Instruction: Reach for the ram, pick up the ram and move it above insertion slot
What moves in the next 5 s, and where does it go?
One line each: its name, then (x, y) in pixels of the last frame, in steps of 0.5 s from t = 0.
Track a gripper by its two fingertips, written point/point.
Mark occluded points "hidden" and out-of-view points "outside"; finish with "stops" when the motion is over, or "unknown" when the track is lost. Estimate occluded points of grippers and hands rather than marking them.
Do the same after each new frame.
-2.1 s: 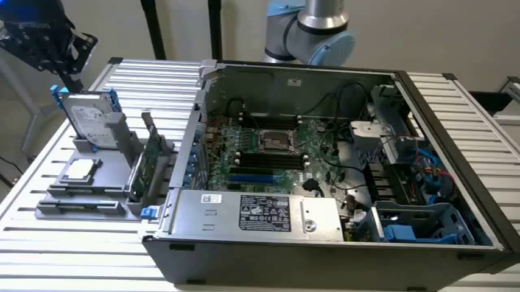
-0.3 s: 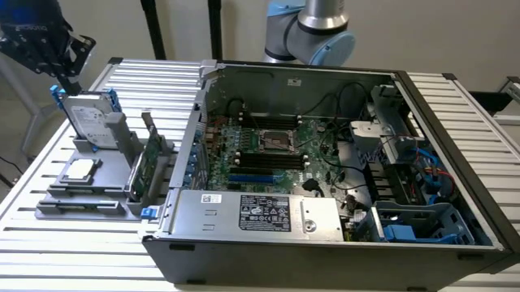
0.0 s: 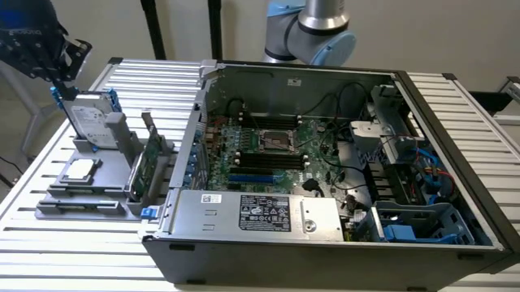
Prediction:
gripper: (73, 96)/(72, 96) (66, 105)/(66, 105) (60, 115)/(59, 115) (53, 127)/(52, 127) (47, 139)/(47, 139) stops

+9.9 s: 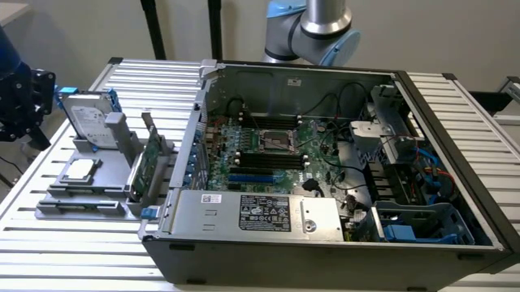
gripper: (43, 146)/(43, 146) (44, 146)/(43, 147) (44, 147)/(44, 148) (45, 148)/(45, 149) (46, 149)/(45, 149) (47, 146)/(44, 152) (51, 144)/(43, 158) (54, 148)/(46, 162) (56, 152)/(48, 166) (58, 156)/(51, 170) (60, 160)/(53, 174)

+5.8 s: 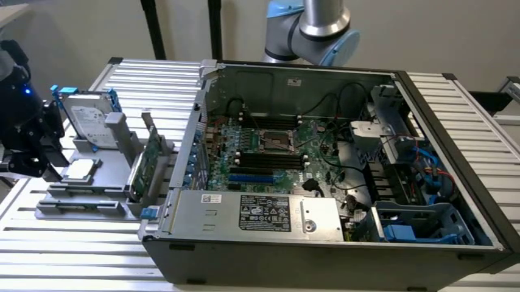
gripper: (62, 166)/(55, 180) (63, 170)/(56, 184) (64, 174)/(58, 188) (65, 177)/(59, 191) (67, 181)/(61, 194) (68, 184)/(62, 197) (70, 187)/(64, 200) (72, 190)/(66, 203) (74, 192)/(69, 206) (76, 195)/(71, 208) (78, 196)/(73, 209)

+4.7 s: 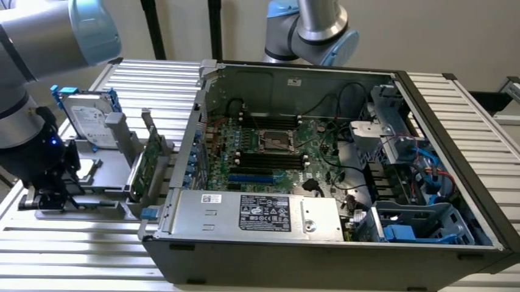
gripper: (77, 196)/(71, 209) (79, 197)/(74, 210) (81, 198)/(76, 211) (82, 199)/(77, 213) (84, 200)/(79, 214) (85, 201)/(80, 214) (84, 203)/(80, 213) (83, 207)/(82, 209) stops

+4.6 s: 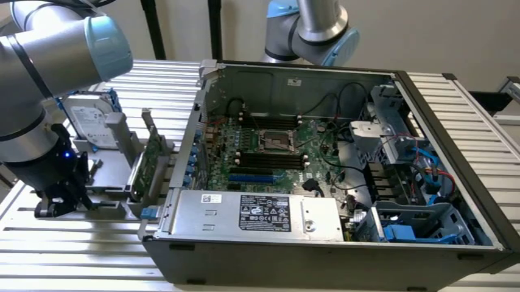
green RAM stick: (80, 207) (80, 207) (80, 207) (80, 207) (79, 205) (78, 203) (77, 201) (76, 199) (74, 191) (73, 182) (71, 174)
gripper: (84, 207)/(83, 209) (84, 207)/(83, 209) (84, 207)/(83, 209) (84, 207)/(83, 209) (83, 207)/(83, 208) (82, 205)/(82, 207) (81, 203)/(80, 205) (77, 198)/(76, 200) (72, 191)/(72, 193) (70, 183)/(69, 185) (71, 175)/(70, 177)

